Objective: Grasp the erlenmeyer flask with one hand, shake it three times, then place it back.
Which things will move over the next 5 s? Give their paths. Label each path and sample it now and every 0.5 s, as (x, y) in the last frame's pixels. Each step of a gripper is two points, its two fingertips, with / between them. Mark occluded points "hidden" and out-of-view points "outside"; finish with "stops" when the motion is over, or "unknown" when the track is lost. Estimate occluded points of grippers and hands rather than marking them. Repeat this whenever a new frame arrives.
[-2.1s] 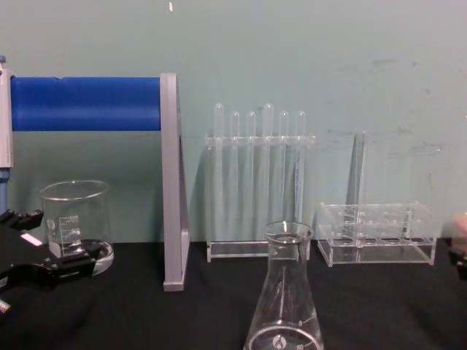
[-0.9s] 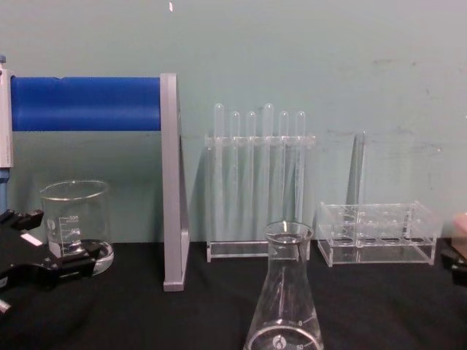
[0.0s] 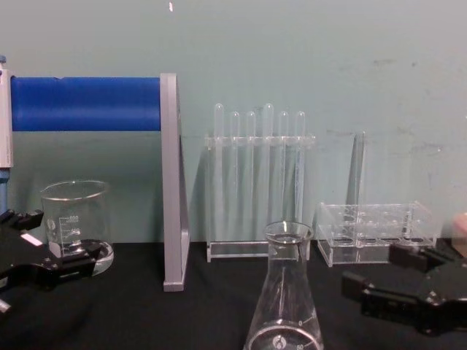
glass erlenmeyer flask: (285, 302) (285, 302) (285, 302) (285, 302) (285, 302) (286, 301) (289, 293) (300, 257) (311, 221) (307, 211) (281, 221)
robot's right gripper: (347, 278)/(393, 249) (302, 281)/(346, 248) (270, 276)/(314, 243) (257, 265)/(301, 235) (253, 264)/(297, 234) (258, 259)/(292, 237) (266, 254)/(286, 241) (274, 224)/(295, 212) (292, 156)/(315, 147) (300, 150)/(324, 141) (265, 161)/(289, 151)

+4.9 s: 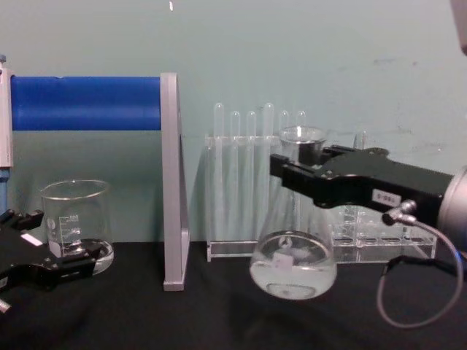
glass erlenmeyer flask: (296, 217) (225, 240) (192, 251) (235, 235) (310, 210) (374, 192) (353, 201) (285, 221) (225, 239) (214, 240) (268, 221)
robot's right gripper: (277, 159)/(301, 149) (197, 180)/(223, 168) (149, 191)/(178, 176) (195, 179)/(221, 167) (294, 154)/(318, 145) (362, 139)/(386, 133) (351, 144)/(376, 137) (263, 162)/(287, 152) (192, 175)/(219, 162) (148, 181)/(177, 164) (182, 171)/(208, 158)

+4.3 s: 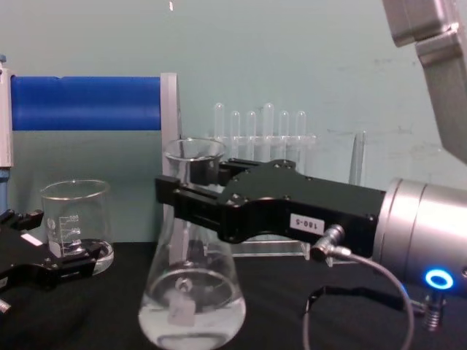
glass erlenmeyer flask: (193, 248) (246, 229) (300, 210) (354, 191) (326, 202) (298, 213) (261, 229) (206, 259) (193, 264) (243, 240) (322, 210)
robot's right gripper: (164, 180)/(192, 166) (149, 179)/(177, 163) (235, 157)/(259, 146) (336, 138)/(360, 131) (388, 133)/(412, 127) (333, 141)/(357, 134) (241, 167)/(265, 158) (175, 196)/(202, 182) (151, 208)/(179, 192) (213, 183)/(237, 170) (303, 154)/(327, 145)

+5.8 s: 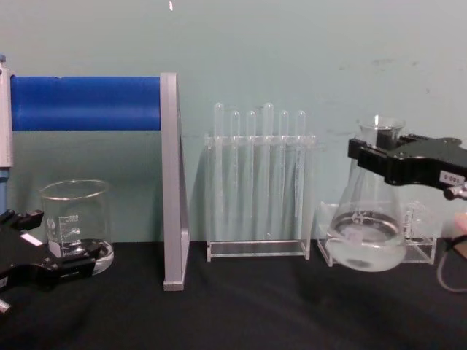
glass erlenmeyer flask: (370, 197) (335, 203) (313, 212) (299, 223) (291, 240) (286, 262) (282, 283) (280, 291) (279, 297) (278, 299) (276, 300)
robot's right gripper: (356, 143)/(380, 136) (319, 147)/(343, 139) (286, 153)/(310, 146) (277, 161)/(301, 153) (269, 189)/(292, 179) (262, 215)/(285, 204) (259, 231)/(282, 220) (257, 239)/(280, 227) (257, 247)/(279, 235) (256, 249)/(279, 237) (252, 249)/(282, 235)

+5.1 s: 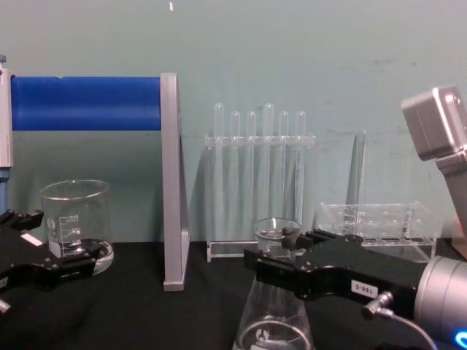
robot's right gripper: (249, 251)/(284, 233) (242, 256)/(293, 230) (251, 267)/(299, 238) (300, 291)/(344, 257) (371, 267)/(416, 237) (402, 229)/(456, 205) (390, 235)/(445, 208) (379, 246)/(432, 216) stops

